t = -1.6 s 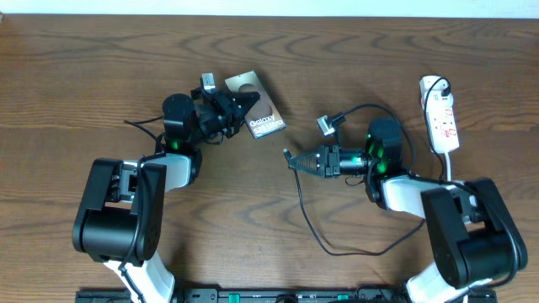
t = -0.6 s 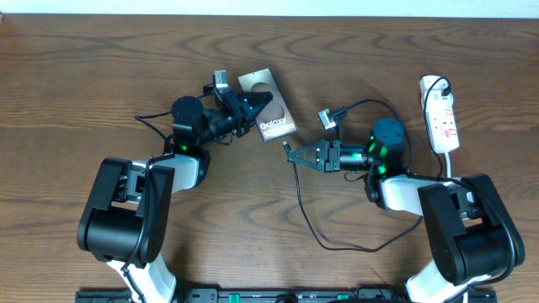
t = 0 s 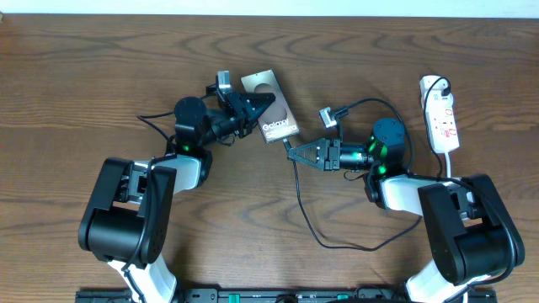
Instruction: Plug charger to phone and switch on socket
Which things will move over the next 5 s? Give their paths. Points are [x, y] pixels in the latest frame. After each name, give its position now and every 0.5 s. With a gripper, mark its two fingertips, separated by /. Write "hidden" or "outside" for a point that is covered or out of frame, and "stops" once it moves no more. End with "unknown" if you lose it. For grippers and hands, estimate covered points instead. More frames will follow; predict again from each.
Galaxy phone: [270, 107] [271, 107] [271, 106] [271, 106] [271, 106] [272, 105] [276, 107] [278, 112] [277, 112] [270, 119] [260, 118]
black charger cable: [382, 246] [382, 245] [382, 245] [382, 244] [382, 243] [382, 242] [382, 243] [382, 247] [383, 248] [390, 257] [390, 257]
robot's left gripper: [274, 96]/[274, 96] [275, 97]/[275, 96] [274, 96]/[274, 95] [274, 96]/[274, 95] [274, 96]/[274, 95] [276, 96]/[276, 95] [281, 98]/[281, 97] [283, 104]/[283, 103] [278, 102]/[278, 102] [274, 110]/[274, 109] [261, 107]/[261, 106]
robot's right gripper: [290, 153]/[290, 153] [290, 153]/[290, 153] [292, 151]/[292, 151] [290, 152]/[290, 152] [288, 152]/[288, 152] [290, 152]/[290, 152] [290, 150]/[290, 150] [294, 150]/[294, 150] [293, 156]/[293, 156] [308, 160]/[325, 163] [291, 178]/[307, 173]

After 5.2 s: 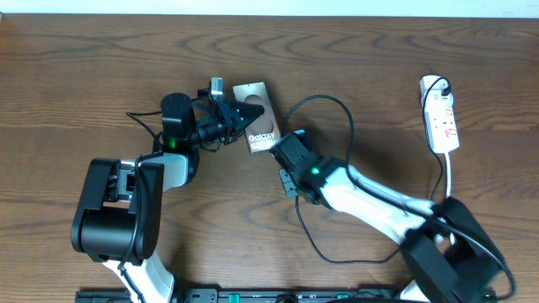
Galaxy phone: [257, 117] [248, 115] [241, 117] [235, 118] [248, 121] [268, 120] [272, 109] stops
robot's left gripper: [262, 109]/[262, 108] [253, 107]/[254, 106] [239, 107]/[239, 106] [240, 109]/[240, 109] [257, 118]/[258, 117] [269, 110]/[270, 109] [272, 94]/[272, 94] [273, 99]/[274, 99] stops
robot's right gripper: [292, 175]/[306, 170] [291, 175]/[302, 173] [294, 182]/[304, 181] [301, 176]/[301, 176] [294, 193]/[294, 193] [287, 180]/[287, 180] [287, 172]/[287, 172] [296, 161]/[296, 161] [292, 162]/[292, 162] [290, 157]/[290, 157] [286, 158]/[286, 158]

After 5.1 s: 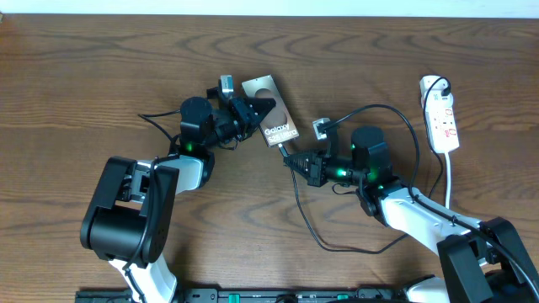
Galaxy phone: [270, 111] [268, 109] [267, 109] [268, 108] [268, 107] [268, 106] [268, 105] [267, 104] stops
robot's right gripper: [285, 160]/[285, 160] [289, 157]/[289, 157] [289, 156]/[289, 156] [288, 157]/[288, 157] [288, 154]/[288, 154] [289, 153]/[289, 153] [291, 151]/[291, 151] [289, 152]/[289, 152] [291, 150]/[291, 150] [292, 148]/[292, 148] [288, 146]/[288, 146]

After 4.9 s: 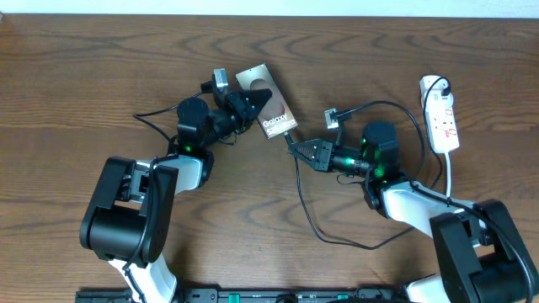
robot's left gripper: [269, 91]/[270, 91] [268, 90]/[268, 89] [270, 87]/[270, 87] [271, 88]/[272, 87] [271, 87]/[271, 87] [271, 87]/[271, 87] [271, 87]/[271, 86] [271, 87]/[271, 86] [273, 88]/[273, 88] [279, 95]/[279, 94] [278, 100]/[278, 100]

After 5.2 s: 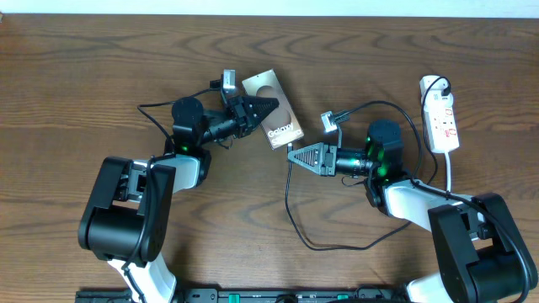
robot's right gripper: [290, 155]/[290, 155] [292, 158]/[292, 158] [286, 165]/[286, 165] [286, 164]/[286, 164] [287, 162]/[287, 162] stops

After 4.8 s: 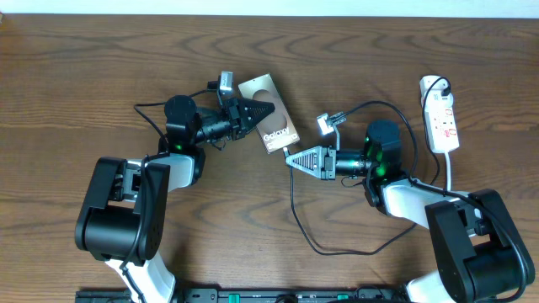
Galaxy phone: [269, 113] [269, 113] [269, 115] [269, 118] [273, 118] [275, 119] [278, 127] [278, 132] [276, 132] [273, 133] [269, 125]
black charger cable: [382, 246] [382, 246] [382, 246] [382, 246] [382, 245] [384, 247] [388, 253] [391, 256] [391, 255] [392, 255] [388, 252]
robot's left gripper: [273, 106]/[273, 106] [273, 106]/[273, 106] [274, 109]/[274, 109] [274, 112]/[274, 112] [279, 113]/[279, 112] [280, 115]/[280, 115] [283, 127]/[283, 127] [284, 130]/[284, 130] [284, 130]/[284, 130] [277, 131]/[277, 131] [276, 126]/[276, 126]
robot's right gripper: [287, 160]/[287, 160] [287, 159]/[287, 159] [287, 162]/[287, 162] [286, 165]/[286, 165] [286, 166]/[286, 166] [294, 164]/[294, 164] [300, 167]/[300, 167] [301, 169]/[301, 169] [303, 170]/[300, 163] [316, 158]/[312, 146] [312, 147]/[316, 151]

